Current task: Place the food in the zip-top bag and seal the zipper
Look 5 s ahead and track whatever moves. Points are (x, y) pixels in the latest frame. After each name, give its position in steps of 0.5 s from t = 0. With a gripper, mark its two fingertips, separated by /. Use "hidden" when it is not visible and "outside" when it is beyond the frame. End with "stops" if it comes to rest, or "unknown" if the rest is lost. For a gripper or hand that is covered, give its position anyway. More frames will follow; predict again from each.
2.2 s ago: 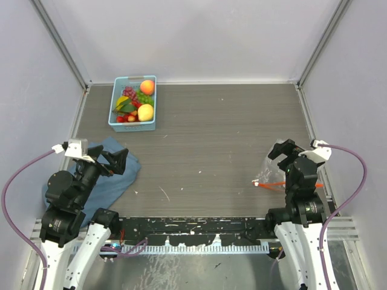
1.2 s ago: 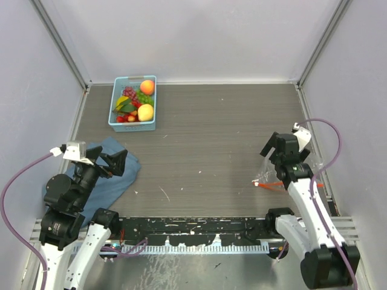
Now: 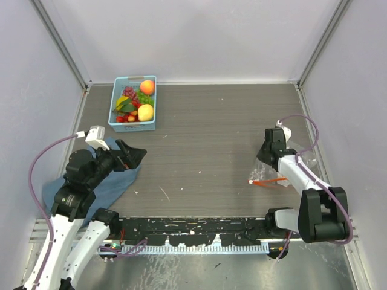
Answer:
clear zip-top bag with orange zipper: (283, 164) (256, 149) (233, 143) (224, 144) (216, 139) (198, 135) (184, 135) (181, 136) (183, 137) (191, 135) (202, 130)
robot's left gripper: (128, 151)/(145, 149) (149, 157)/(163, 153) (173, 161)/(187, 158) (191, 157)/(202, 156) (200, 161)/(202, 161) (195, 158)/(195, 158) (187, 152)/(187, 152) (187, 150)/(187, 150) (189, 153)/(189, 152) (189, 157)/(191, 155) (179, 155)/(189, 152)
robot's right gripper: (262, 157)/(262, 157) (240, 142)/(240, 142) (221, 138)/(221, 138) (212, 142)/(212, 142) (203, 141)/(203, 141) (200, 140)/(204, 141) (210, 148)/(217, 151) (207, 148)/(213, 153) (203, 145)/(208, 151) (205, 149)/(205, 149) (215, 133)/(215, 133)

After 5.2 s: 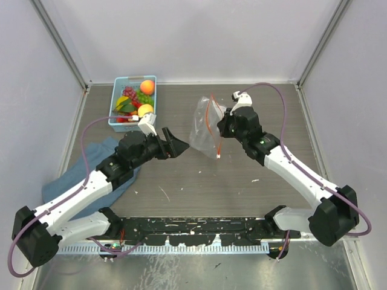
clear zip-top bag with orange zipper: (208, 127) (209, 126) (208, 126) (203, 129) (193, 129) (193, 130) (195, 131) (206, 132) (210, 128) (205, 124) (210, 123)
robot's left gripper: (175, 145)/(188, 144) (188, 136)/(203, 134) (194, 131)/(207, 127) (195, 133)/(206, 129) (184, 138)/(185, 138) (187, 140)/(187, 140) (185, 141)/(185, 140) (194, 144)/(195, 143) (188, 140)/(200, 138) (152, 130)/(169, 124) (132, 116)/(152, 110)
robot's right gripper: (219, 125)/(219, 125) (216, 120)/(216, 120) (217, 120)/(217, 120) (213, 125)/(213, 125) (219, 123)/(219, 123) (205, 139)/(214, 136) (221, 135)/(222, 135) (230, 132)/(230, 132) (226, 132)/(226, 132) (227, 128)/(227, 128) (228, 130)/(228, 130)

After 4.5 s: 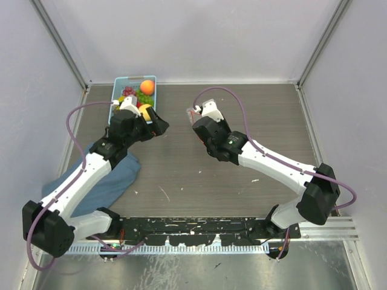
clear zip-top bag with orange zipper: (205, 123) (210, 123) (210, 124) (210, 124) (210, 124) (207, 128) (204, 132) (202, 135) (196, 133) (194, 138) (198, 138)
yellow pear: (146, 112) (146, 112) (146, 112) (145, 113) (144, 114) (156, 120) (167, 126) (178, 131) (183, 133) (185, 134) (187, 140)
robot's left gripper: (150, 130)/(167, 123) (133, 116)/(152, 110) (134, 116)/(153, 112) (138, 118)/(154, 113) (140, 119)/(154, 115) (141, 112)/(154, 106) (162, 126)/(172, 120) (178, 132)/(187, 127) (185, 133)/(194, 127) (180, 137)/(193, 133) (174, 142)/(190, 141)
robot's right gripper: (227, 128)/(227, 128) (228, 130)/(228, 130) (231, 130)/(231, 130) (231, 130)/(231, 130) (231, 130)/(231, 130) (227, 130)/(227, 130) (219, 131)/(219, 131) (209, 135)/(209, 135) (200, 132)/(200, 132) (194, 140)/(194, 140) (194, 137)/(194, 137)

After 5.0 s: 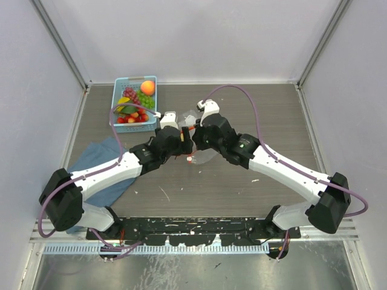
clear zip-top bag with orange zipper: (198, 138) (195, 139) (193, 141) (191, 142) (190, 142) (188, 142) (187, 143) (193, 132) (199, 124) (207, 130) (217, 129)
yellow pear: (187, 141) (186, 139) (183, 139) (183, 141) (186, 146) (188, 151) (190, 155) (198, 144) (206, 136) (215, 141) (225, 138)
robot's left gripper: (173, 143)/(190, 142) (176, 143)/(193, 142) (170, 142)/(188, 139) (165, 143)/(186, 139) (165, 141)/(186, 137) (155, 145)/(174, 142) (162, 152)/(172, 150) (172, 138)/(172, 138) (179, 132)/(180, 132) (190, 139)/(191, 139) (183, 135)/(192, 135)
robot's right gripper: (194, 137)/(194, 137) (193, 141)/(193, 141) (188, 143)/(188, 143) (186, 143)/(187, 143) (187, 143)/(187, 143) (187, 143)/(188, 143) (188, 143)/(188, 143) (207, 135)/(207, 135) (226, 122)/(226, 122) (230, 129)/(230, 129) (235, 127)/(236, 127)

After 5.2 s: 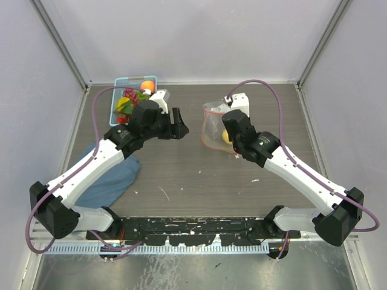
orange peach: (148, 88) (148, 88) (148, 88) (148, 87) (149, 87) (152, 92) stops
robot's left gripper: (173, 129)/(187, 129) (142, 115)/(162, 111) (134, 99)/(151, 95) (135, 84)/(151, 83) (143, 93)/(155, 92) (146, 101)/(155, 100) (136, 105)/(149, 104) (123, 100)/(136, 101) (119, 109)/(135, 111) (122, 113)/(136, 114) (120, 112)/(136, 113)
robot's right gripper: (238, 127)/(238, 127) (240, 128)/(240, 128) (237, 129)/(237, 129) (235, 130)/(235, 130) (233, 132)/(233, 132) (232, 134)/(232, 134) stops

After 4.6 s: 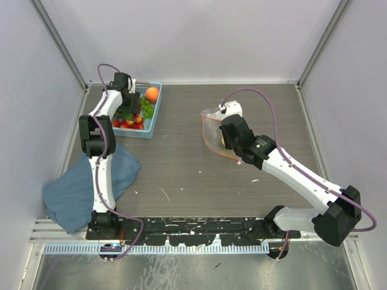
clear zip-top bag with orange zipper: (221, 133) (221, 133) (221, 133) (220, 134) (220, 134) (219, 135) (218, 136) (218, 137) stops
robot's left gripper: (123, 113)/(135, 114) (120, 109)/(136, 109) (119, 102)/(134, 101) (120, 106)/(133, 105) (119, 105)/(135, 104) (124, 105)/(131, 104) (126, 102)/(133, 102) (129, 103)/(136, 102) (134, 109)/(141, 109) (134, 109)/(148, 109) (133, 105)/(148, 105)

